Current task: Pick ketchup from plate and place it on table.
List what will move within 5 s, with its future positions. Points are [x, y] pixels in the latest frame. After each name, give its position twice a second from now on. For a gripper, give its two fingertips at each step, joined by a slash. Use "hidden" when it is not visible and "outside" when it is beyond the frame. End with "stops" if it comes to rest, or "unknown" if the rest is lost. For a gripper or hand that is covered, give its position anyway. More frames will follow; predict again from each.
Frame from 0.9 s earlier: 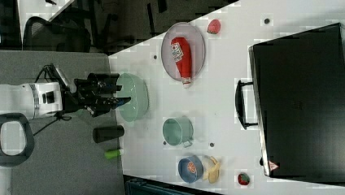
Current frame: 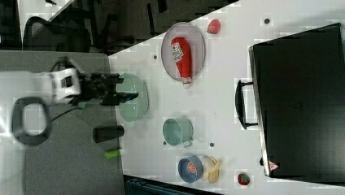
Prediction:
red ketchup bottle: [182, 59] [182, 59] [182, 59] [182, 59] [182, 59] [181, 59] [179, 59] [172, 62] [158, 69] [154, 80] [184, 107]
black robot gripper: [139, 95]/[124, 80] [161, 84]/[149, 75] [177, 71]/[167, 67] [182, 64]/[172, 61] [190, 61]/[179, 59] [194, 60]/[183, 58] [190, 61]/[181, 58] [183, 64]/[175, 63] [171, 72]/[162, 72] [168, 83]/[157, 85] [196, 110]/[187, 112]

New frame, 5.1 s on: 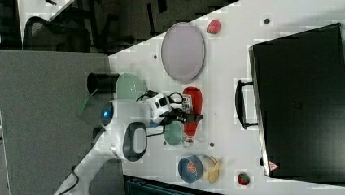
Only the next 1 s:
red ketchup bottle: [191, 113] [212, 117] [213, 118]
black robot gripper: [203, 117]/[194, 118] [217, 118]/[209, 119] [185, 111]/[170, 101]

